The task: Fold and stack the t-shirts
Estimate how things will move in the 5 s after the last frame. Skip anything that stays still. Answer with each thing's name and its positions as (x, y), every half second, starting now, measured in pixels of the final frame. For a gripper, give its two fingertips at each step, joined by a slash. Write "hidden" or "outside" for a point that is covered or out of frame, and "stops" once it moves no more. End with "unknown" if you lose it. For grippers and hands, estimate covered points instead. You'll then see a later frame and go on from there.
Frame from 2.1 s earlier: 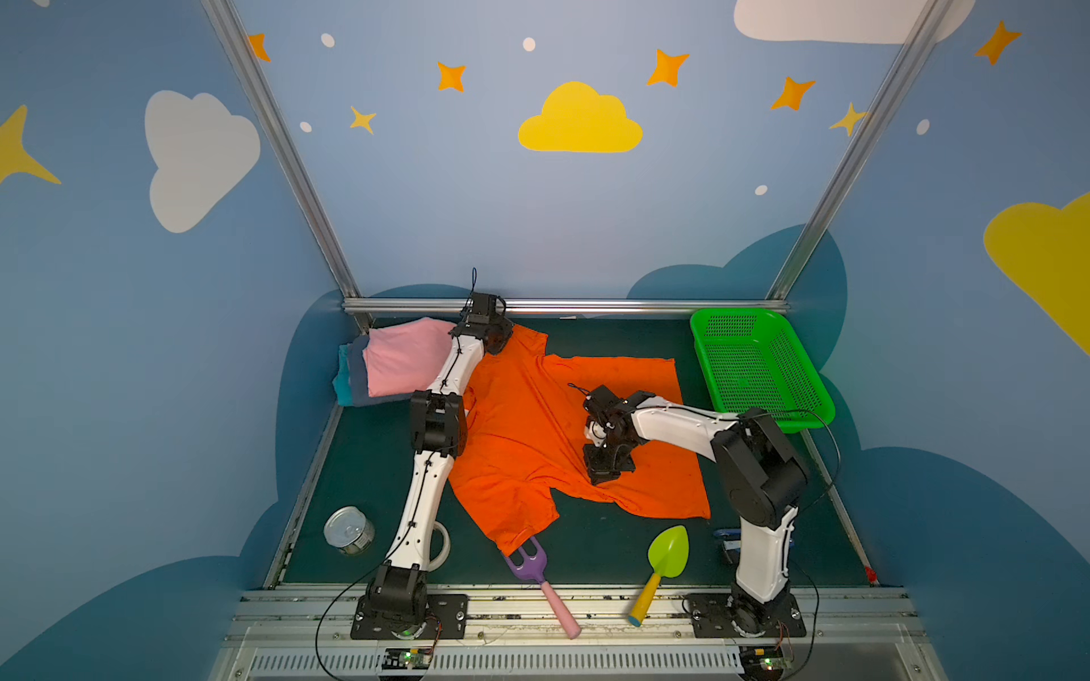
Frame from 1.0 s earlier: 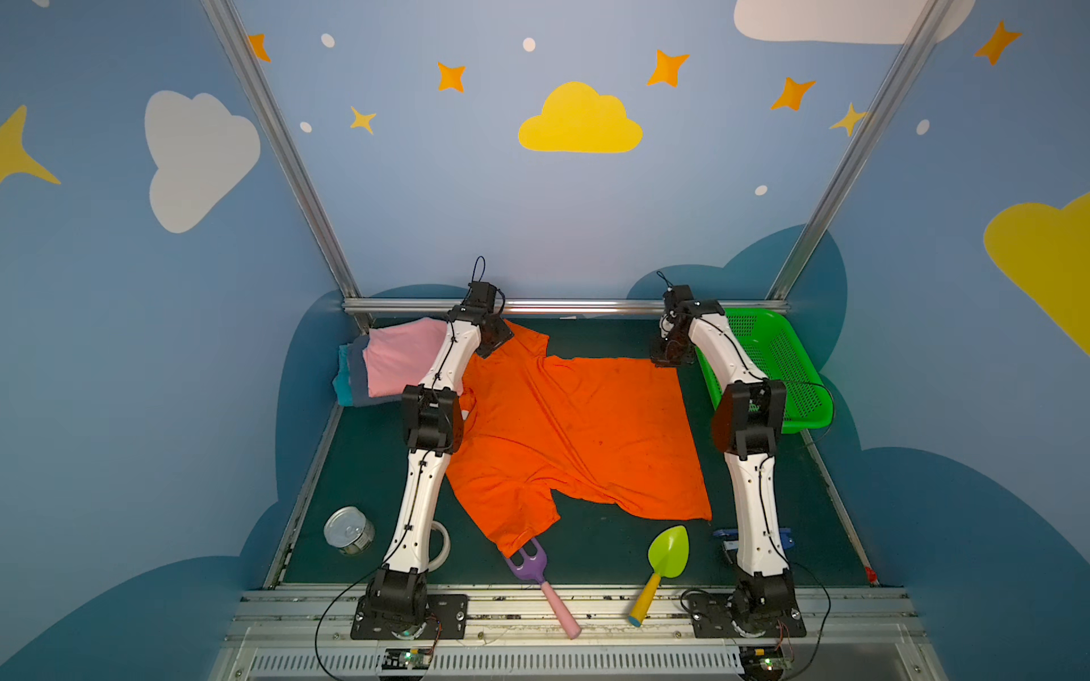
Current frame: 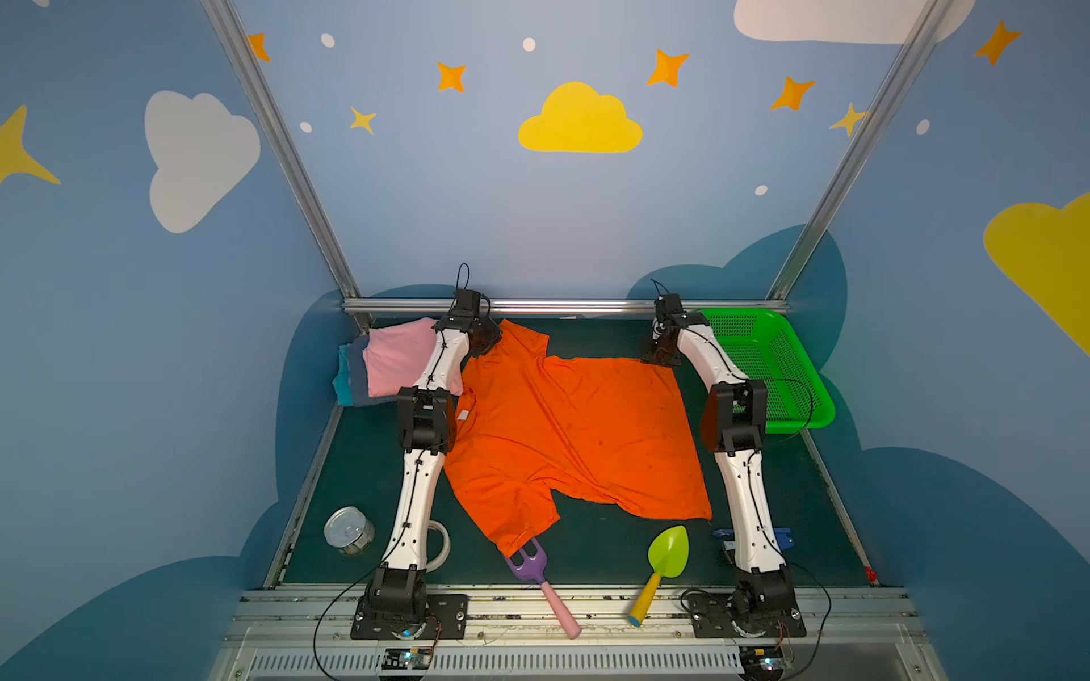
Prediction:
orange t-shirt: (569, 436) (569, 434) (571, 431) (571, 438) (571, 450) (571, 455) stops
left gripper: (477, 358)/(499, 340) (477, 361)/(491, 349) (467, 354)/(479, 344) (461, 379)/(475, 368) (457, 410)/(470, 398) (457, 433)/(475, 421) (448, 435)/(480, 416) (470, 386)/(501, 368) (471, 409)/(500, 390) (466, 418)/(498, 402) (465, 425)/(496, 409)
right gripper: (647, 361)/(668, 364) (651, 361)/(661, 364) (661, 351)/(671, 352) (664, 360)/(675, 363) (670, 380)/(683, 384) (663, 414)/(680, 418) (668, 422)/(706, 430) (666, 400)/(704, 406) (620, 397)/(658, 402) (572, 393)/(610, 397) (530, 405)/(570, 407)

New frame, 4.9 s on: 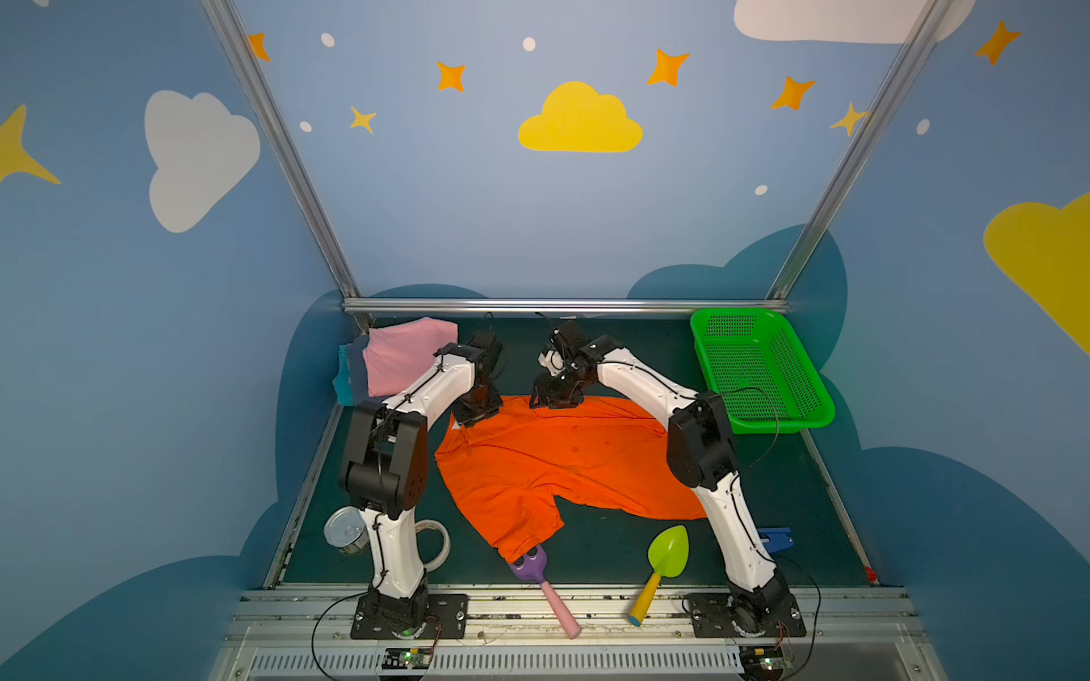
left gripper: (467, 426)/(499, 410) (451, 420)/(478, 403) (443, 417)/(469, 400) (444, 417)/(465, 402) (445, 417)/(465, 402) (457, 406)/(486, 391) (476, 420)/(512, 406) (476, 423)/(515, 409) (461, 480)/(499, 464) (470, 445)/(506, 428) (464, 429)/(496, 411)
right gripper: (531, 405)/(572, 407) (520, 402)/(558, 404) (518, 400)/(540, 403) (527, 391)/(543, 396) (546, 477)/(570, 471) (596, 453)/(631, 454) (627, 454)/(667, 459) (635, 455)/(675, 460) (639, 456)/(680, 461) (655, 435)/(693, 443) (650, 406)/(686, 412)

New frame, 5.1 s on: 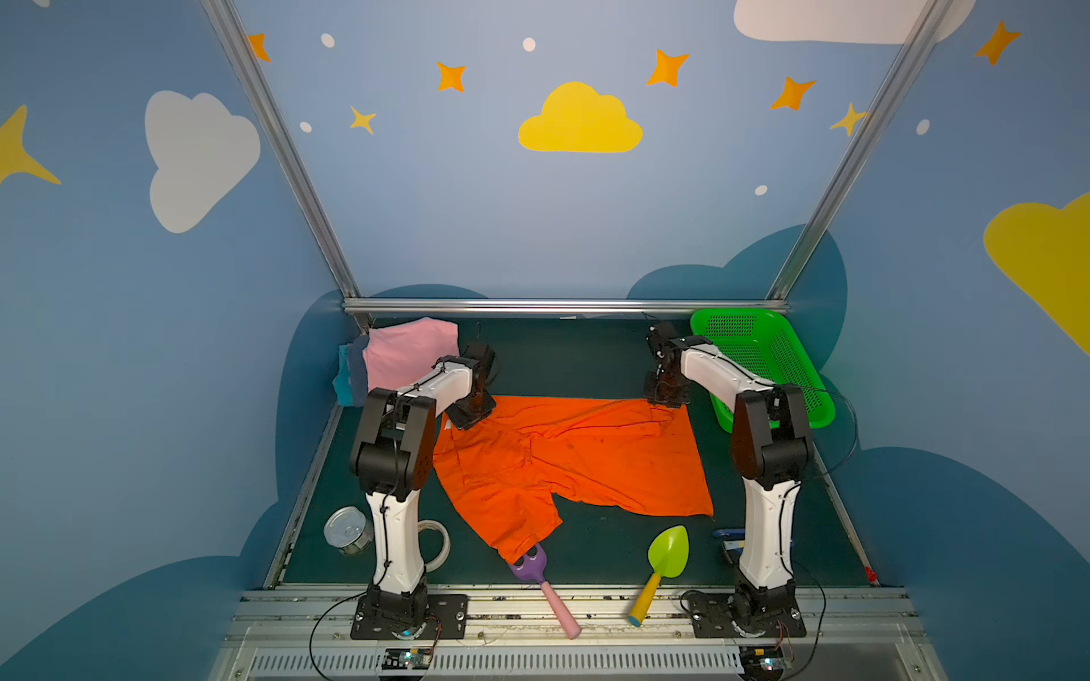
left gripper: (462, 429)/(492, 410) (462, 429)/(485, 414) (462, 429)/(484, 414) (458, 432)/(479, 416) (442, 440)/(462, 423) (438, 445)/(458, 429) (439, 463)/(468, 444) (439, 481)/(478, 459) (452, 534)/(494, 514) stops
right gripper: (647, 400)/(683, 405) (661, 410)/(698, 417) (683, 429)/(721, 439) (670, 406)/(702, 417) (661, 398)/(680, 405) (665, 403)/(687, 409) (670, 439)/(701, 447) (676, 474)/(716, 486) (674, 495)/(714, 509) stops

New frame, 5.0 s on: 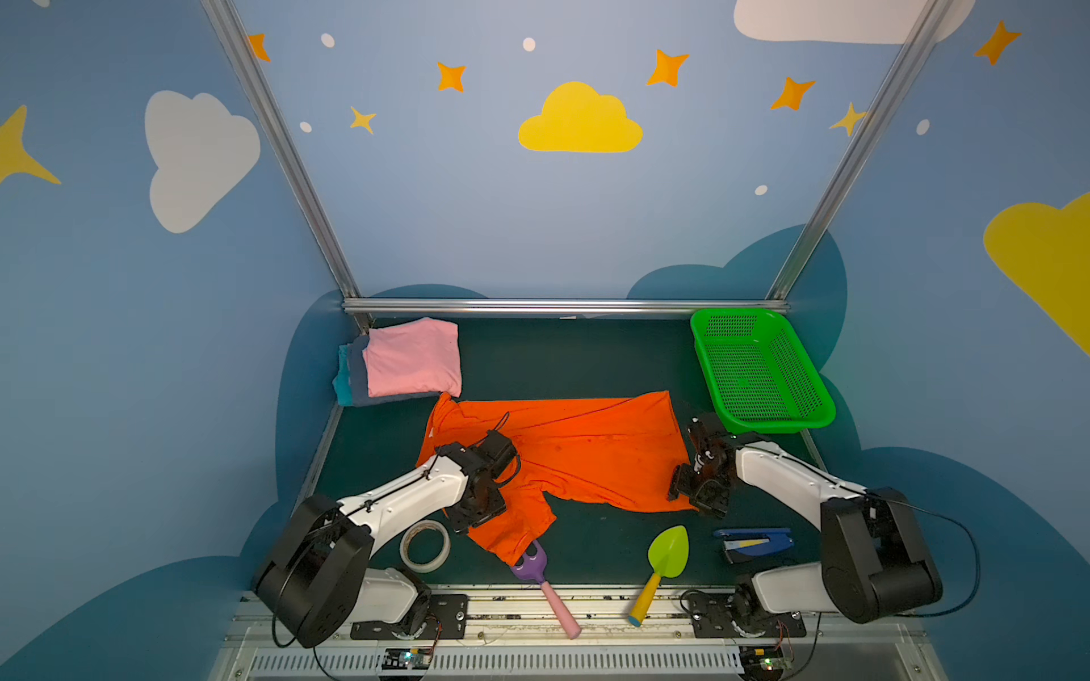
orange t-shirt: (554, 461) (554, 461) (552, 461) (550, 452) (547, 441) stops
left gripper: (460, 531)/(501, 512) (439, 540)/(473, 519) (441, 518)/(465, 501) (437, 490)/(460, 472) (433, 463)/(451, 446) (429, 451)/(453, 434) (421, 434)/(453, 414) (437, 473)/(468, 453) (450, 509)/(482, 492) (460, 478)/(482, 464) (461, 428)/(482, 414)
right gripper: (671, 495)/(710, 514) (674, 495)/(710, 512) (683, 494)/(700, 504) (682, 473)/(699, 483) (678, 438)/(695, 448) (676, 432)/(702, 446) (657, 426)/(695, 438) (603, 456)/(642, 460) (568, 462)/(607, 462) (560, 448)/(599, 445) (561, 430)/(600, 426)

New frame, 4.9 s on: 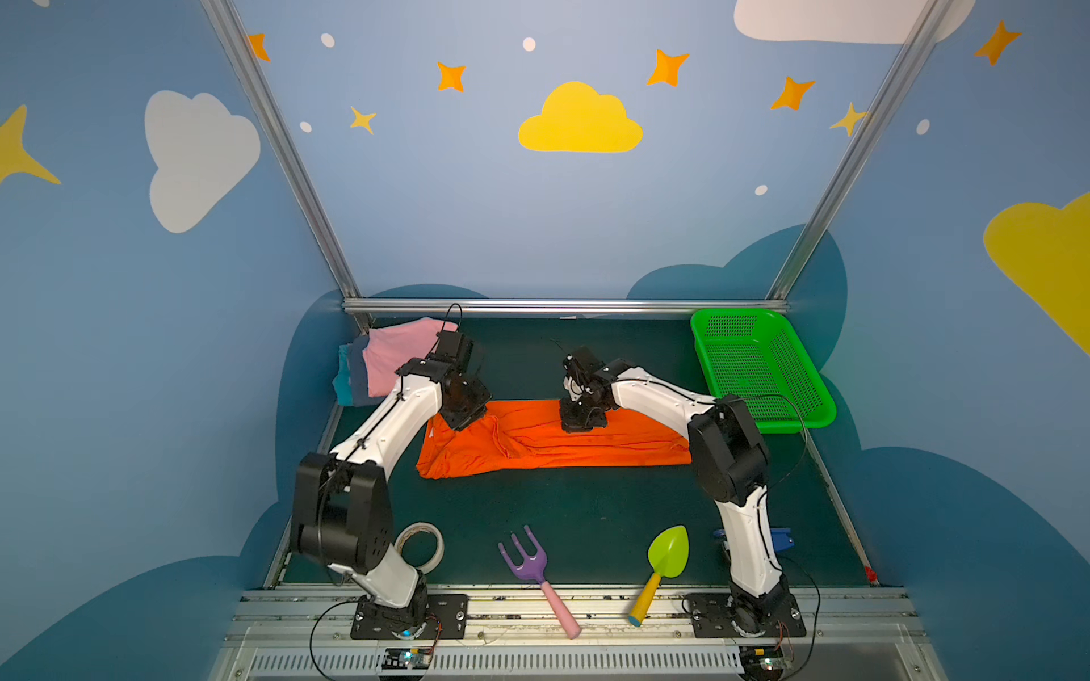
orange t-shirt: (552, 434) (552, 434) (552, 434) (552, 434) (553, 434) (557, 433) (562, 430) (573, 420) (597, 406) (590, 427) (575, 446)
left gripper: (462, 427)/(482, 414) (458, 430)/(481, 414) (454, 434)/(480, 414) (446, 453)/(475, 433) (436, 476)/(468, 457) (443, 476)/(474, 457) (460, 459)/(488, 442) (481, 429)/(506, 415) (501, 391)/(524, 378) (509, 369)/(529, 355) (525, 362)/(544, 348)
right gripper: (564, 429)/(603, 426) (550, 432)/(590, 429) (536, 435)/(578, 433) (536, 419)/(577, 419) (540, 398)/(578, 399) (569, 412)/(607, 415) (614, 450)/(654, 453) (650, 477)/(692, 479) (651, 452)/(690, 454) (593, 477)/(632, 469) (556, 498)/(597, 485)

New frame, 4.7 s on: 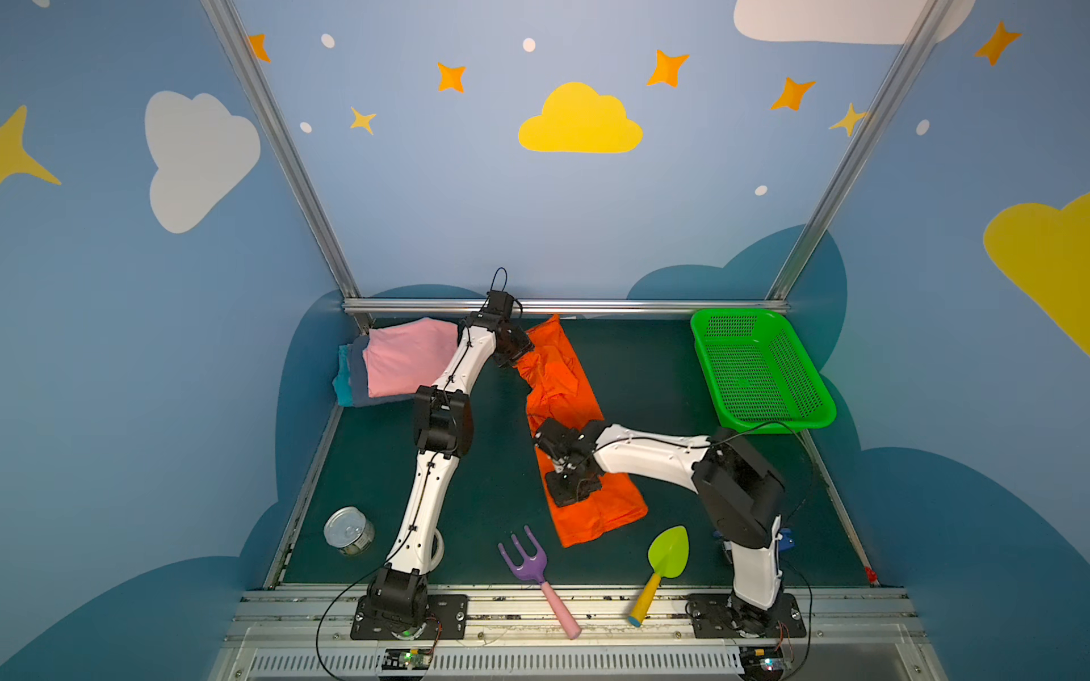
left gripper: (509, 364)/(528, 351) (535, 361)/(555, 346) (523, 370)/(546, 357) (513, 378)/(539, 366) (504, 375)/(529, 360) (485, 372)/(510, 356) (493, 389)/(524, 375) (458, 420)/(494, 403) (440, 434)/(477, 414) stops
right gripper: (557, 504)/(596, 490) (555, 494)/(598, 482) (581, 489)/(622, 482) (603, 485)/(642, 482) (609, 484)/(647, 482) (616, 485)/(656, 484) (604, 496)/(647, 495) (576, 516)/(620, 510) (550, 516)/(593, 509) (528, 514)/(571, 507) (544, 528)/(587, 518)

